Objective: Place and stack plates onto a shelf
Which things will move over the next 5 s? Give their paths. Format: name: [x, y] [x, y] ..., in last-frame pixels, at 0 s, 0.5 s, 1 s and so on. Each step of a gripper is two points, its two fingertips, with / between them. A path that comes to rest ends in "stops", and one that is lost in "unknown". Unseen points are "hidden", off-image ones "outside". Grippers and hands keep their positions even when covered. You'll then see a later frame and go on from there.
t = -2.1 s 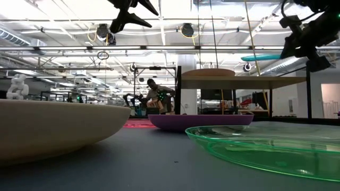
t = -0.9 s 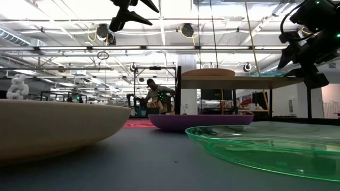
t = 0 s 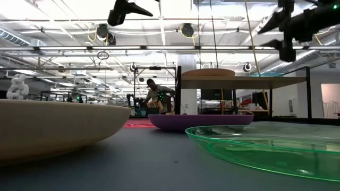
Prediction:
robot's left gripper: [153, 16]/[158, 2] [151, 24]/[157, 11] [151, 26]/[157, 14] [151, 26]/[157, 14] [151, 26]/[157, 14] [150, 27]/[156, 15] [150, 27]/[156, 15] [150, 27]/[156, 15] [150, 28]/[155, 16] [136, 33]/[141, 22] [124, 27]/[124, 13]
robot's right gripper: [258, 34]/[258, 45] outside/[249, 3] [243, 36]/[243, 36] [251, 66]/[251, 66] [256, 73]/[256, 73] [257, 73]/[257, 73] [260, 78]/[260, 78] [261, 78]/[261, 78] [261, 76]/[261, 76] [261, 68]/[261, 68] [257, 51]/[257, 51]

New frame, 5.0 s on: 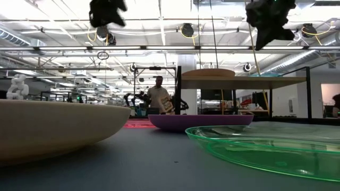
wooden plate: [53, 129] [53, 129] [53, 129] [53, 129] [54, 129] [71, 76] [123, 13] [181, 7] [189, 13] [198, 19] [202, 33]
robot's left gripper: [124, 27]/[124, 13] [80, 63]/[75, 52] [62, 89]/[45, 76] [36, 109]/[18, 99] [41, 123]/[30, 118] [62, 104]/[62, 104] [125, 43]/[125, 42] [162, 20]/[162, 20] [169, 19]/[170, 19] [178, 24]/[178, 24] [183, 40]/[184, 40]
robot's right gripper: [257, 51]/[257, 51] [253, 34]/[253, 34] [254, 8]/[254, 8] outside outside outside outside outside outside outside outside

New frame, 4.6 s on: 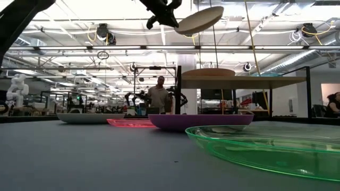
wooden plate: [199, 21] [203, 36] [207, 51] [208, 59] [209, 64] [209, 68] stops
robot's left gripper: [179, 26]/[179, 26] [185, 44]/[185, 43] [184, 55]/[184, 55] [183, 66]/[184, 66] [184, 66]/[185, 66] [184, 67]/[186, 65] [185, 66]/[187, 65] [191, 49]/[193, 47] [195, 17]/[197, 15] [201, 10]/[203, 7] [199, 12]/[201, 9]
robot's right gripper: outside outside outside outside outside outside outside [255, 37]/[255, 37] [237, 53]/[237, 53] [233, 67]/[233, 67] [231, 63]/[231, 63]

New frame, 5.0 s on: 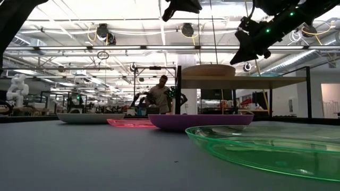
robot's left gripper: [199, 12]/[201, 9] [181, 26]/[182, 24] [180, 28]/[181, 26] [193, 23]/[194, 20] [211, 11]/[213, 7] outside outside stops
robot's right gripper: [231, 63]/[231, 63] [229, 49]/[229, 49] [242, 39]/[242, 39] [268, 28]/[268, 28] [332, 26]/[332, 26] outside outside outside outside outside outside

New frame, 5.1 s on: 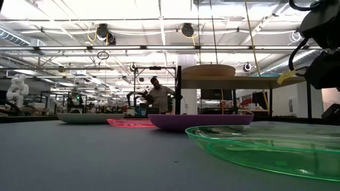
translucent orange plate: hidden hidden hidden [300, 21] [260, 12] [205, 12] [206, 25] [208, 21] [220, 25] [237, 35] [246, 49]
robot's left gripper: outside outside outside outside outside [157, 8]/[158, 5] [148, 16]/[149, 15] [127, 32]/[128, 30] [127, 31]/[128, 29] [130, 32]/[131, 30] [130, 33]/[131, 31]
robot's right gripper: outside outside outside outside [272, 31]/[272, 31] [230, 29]/[230, 29] [227, 31]/[227, 31] [226, 28]/[226, 28] [235, 33]/[235, 33] [256, 38]/[256, 38] [271, 48]/[271, 48]

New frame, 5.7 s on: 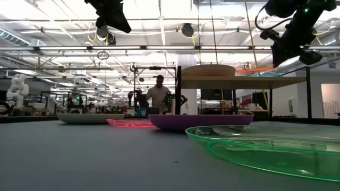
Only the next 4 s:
translucent orange plate: [254, 70] [257, 72] [260, 74] stops
robot's right gripper: [274, 67]/[274, 67] [275, 70]/[275, 70] [276, 71]/[277, 71] [274, 67]/[277, 69] [257, 46]/[259, 49] [244, 34]/[245, 35] [232, 27]/[232, 27] [243, 61]/[243, 61] [247, 73]/[247, 73]

